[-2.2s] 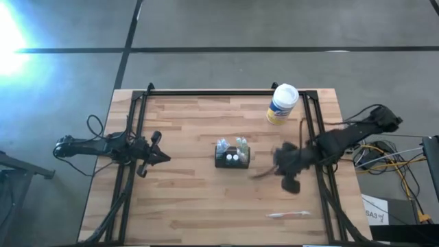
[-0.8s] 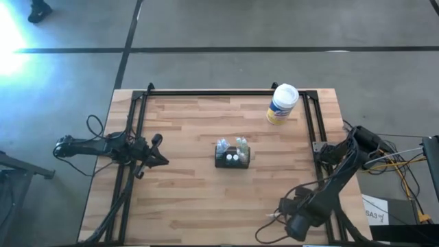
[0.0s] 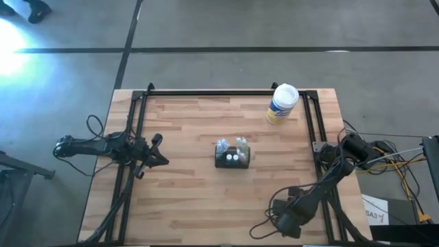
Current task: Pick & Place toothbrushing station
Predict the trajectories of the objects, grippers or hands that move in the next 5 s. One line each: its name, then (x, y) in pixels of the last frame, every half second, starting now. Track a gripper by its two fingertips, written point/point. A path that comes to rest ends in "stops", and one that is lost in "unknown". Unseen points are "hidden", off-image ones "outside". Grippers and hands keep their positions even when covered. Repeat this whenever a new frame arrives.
wrapped pink and white toothbrush: (288, 214) hidden (276, 194) (246, 173) (220, 154) (215, 154) (215, 153) (214, 153) (213, 152) (197, 151) (170, 148)
robot's left gripper: (169, 163)/(169, 164) (169, 163)/(169, 164) (169, 163)/(169, 164) (168, 163)/(168, 163) (179, 160)/(175, 165) (193, 156)/(190, 166) (209, 156)/(207, 166) (212, 156)/(209, 164) (211, 161)/(211, 162) (195, 152)/(195, 153) (171, 153)/(170, 155)
robot's right gripper: (291, 219)/(292, 211) (291, 214)/(291, 212) (285, 197)/(285, 197) (252, 170)/(252, 170) (227, 153)/(227, 152) (219, 152)/(219, 152) (217, 153)/(217, 153) (216, 154)/(216, 154) (215, 156)/(215, 156) (217, 164)/(217, 164) (217, 179)/(217, 179)

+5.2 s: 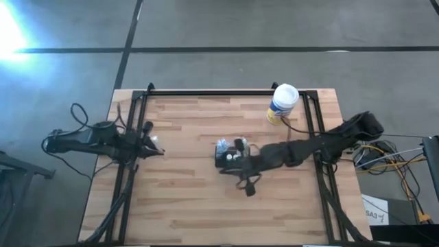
wrapped pink and white toothbrush: (159, 148) (163, 149) (169, 151) (187, 154) (199, 157) (205, 158) (207, 158) (208, 159) (211, 163) (215, 165) (218, 161)
robot's left gripper: (168, 153)/(168, 154) (171, 156)/(171, 157) (178, 157)/(178, 158) (192, 159)/(192, 160) (204, 162)/(203, 163) (207, 163)/(207, 164) (207, 162)/(205, 167) (193, 162)/(189, 171) (178, 166)/(178, 167) stops
robot's right gripper: (219, 173)/(219, 173) (228, 166)/(227, 161) (229, 168)/(227, 156) (223, 162)/(222, 150) (205, 161)/(206, 148) (200, 163)/(199, 153) (200, 159)/(200, 159) (203, 161)/(203, 160) (206, 161)/(206, 161) (209, 166)/(209, 165) (211, 160)/(211, 160)

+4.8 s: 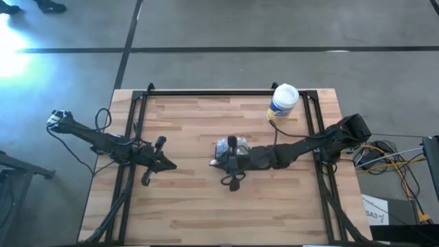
robot's left gripper: (176, 166)/(176, 167) (176, 167)/(175, 168) (176, 167)/(176, 168) (178, 168)/(177, 169) (178, 168)/(177, 169) (177, 168)/(177, 169) (170, 152)/(170, 154) (163, 140)/(163, 141) (153, 134)/(153, 134) (159, 140)/(159, 140) (163, 156)/(163, 156)
robot's right gripper: (209, 163)/(209, 163) (214, 156)/(214, 156) (215, 155)/(215, 155) (214, 157)/(214, 155) (214, 157)/(215, 150) (212, 162)/(213, 153) (240, 151)/(240, 151) (270, 144)/(270, 144) (277, 141)/(277, 141) (280, 136)/(280, 136) (280, 138)/(280, 138)

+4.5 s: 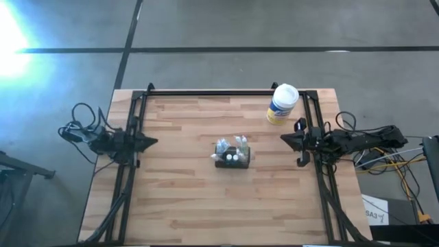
robot's left gripper: (159, 140)/(159, 140) (163, 156)/(163, 156) (168, 160)/(168, 161) (171, 147)/(171, 147) (171, 146)/(171, 146) (173, 150)/(173, 150) (174, 152)/(174, 152) (175, 149)/(175, 149) stops

